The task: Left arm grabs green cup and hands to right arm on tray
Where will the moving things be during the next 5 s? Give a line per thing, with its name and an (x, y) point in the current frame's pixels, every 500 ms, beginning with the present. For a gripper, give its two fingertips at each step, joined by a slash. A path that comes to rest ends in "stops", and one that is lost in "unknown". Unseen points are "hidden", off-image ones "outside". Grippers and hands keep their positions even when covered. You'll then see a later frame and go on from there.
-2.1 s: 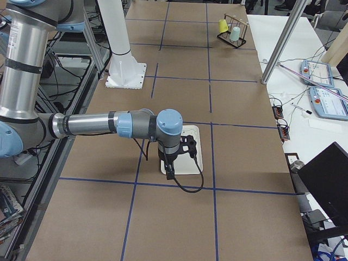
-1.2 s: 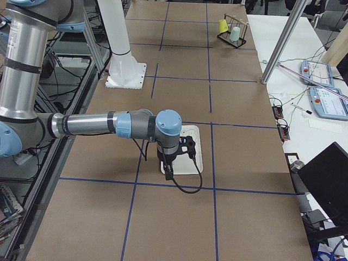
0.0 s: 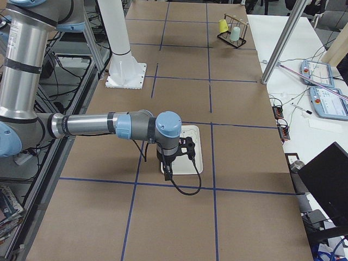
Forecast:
pale green cup: (235, 34) (235, 34) (235, 34) (235, 34) (235, 34) (235, 34) (235, 34) (234, 33) (230, 29) (225, 25) (220, 24)
robot's left gripper: outside/(198, 0) (216, 4)/(217, 8) (230, 14)/(232, 21) (236, 23)/(238, 30) (236, 27)/(237, 34) (235, 29)/(236, 36) (235, 30)/(236, 36) (235, 31)/(236, 36) (234, 24)/(235, 29) (230, 15)/(231, 19) (216, 24)/(217, 27)
robot's right gripper: (164, 159)/(167, 177) (163, 158)/(166, 177) (163, 158)/(166, 176) (162, 158)/(164, 177) (161, 158)/(164, 177) (161, 158)/(164, 177) (161, 158)/(164, 177) (161, 158)/(164, 177) (162, 158)/(164, 177) (162, 155)/(165, 173) (171, 140)/(174, 157)

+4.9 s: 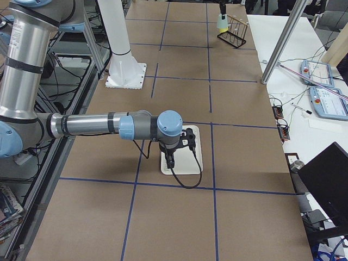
pale green cup: (222, 22) (213, 28) (203, 34) (193, 40) (184, 37) (176, 35) (173, 35) (172, 35) (172, 35) (171, 37) (171, 39)
robot's left gripper: (221, 19)/(222, 22) (208, 36)/(209, 37) (199, 43)/(201, 40) (191, 41)/(195, 36) (182, 40)/(185, 34) (173, 39)/(177, 31) (170, 39)/(173, 31) (168, 40)/(172, 32) (167, 40)/(171, 32) (167, 39)/(171, 31) (169, 40)/(173, 29)
robot's right gripper: (167, 145)/(170, 163) (181, 120)/(183, 136) (183, 88)/(184, 101) (176, 56)/(176, 70) (173, 38)/(171, 53) (171, 28)/(169, 43) (170, 24)/(169, 38) (170, 26)/(169, 35) (170, 28)/(169, 35) (170, 31)/(169, 33) (169, 32)/(169, 33)

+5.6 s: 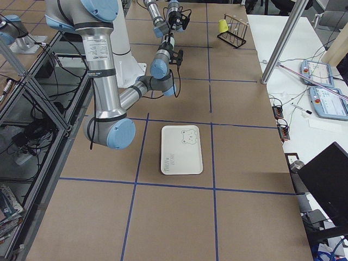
pale green cup: (170, 41) (184, 88) (191, 117) (191, 130) (190, 142) (185, 144) stops
robot's left gripper: (172, 40)/(177, 28) (182, 45)/(188, 35) (189, 55)/(194, 50) (192, 56)/(196, 55) (193, 56)/(197, 55) (194, 56)/(198, 55) (195, 55)/(199, 54) (198, 48)/(200, 50) (196, 31)/(194, 36) (196, 13)/(192, 17) (193, 6)/(190, 10)
robot's right gripper: (169, 41)/(169, 42) (185, 86)/(185, 86) (201, 121)/(201, 121) (200, 135)/(200, 136) (190, 137)/(190, 137) (183, 141)/(183, 141) (183, 138)/(183, 139) (184, 124)/(185, 133) (188, 120)/(187, 135) (182, 139)/(182, 156) (179, 145)/(179, 163)

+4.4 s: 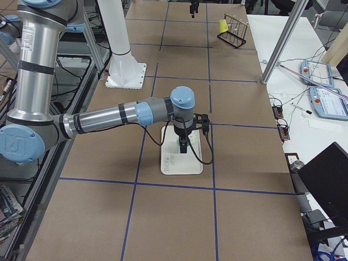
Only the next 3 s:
robot's left gripper: (196, 15)/(193, 20) (194, 7)/(191, 11) (192, 4)/(189, 8) (189, 4)/(186, 7) (186, 4)/(184, 7) outside/(183, 3) outside/(184, 1)
robot's right gripper: (183, 136)/(183, 153) (179, 145)/(180, 162) (177, 146)/(177, 163) (175, 147)/(175, 165) (171, 150)/(172, 167) (168, 153)/(168, 172) (163, 156)/(164, 175)

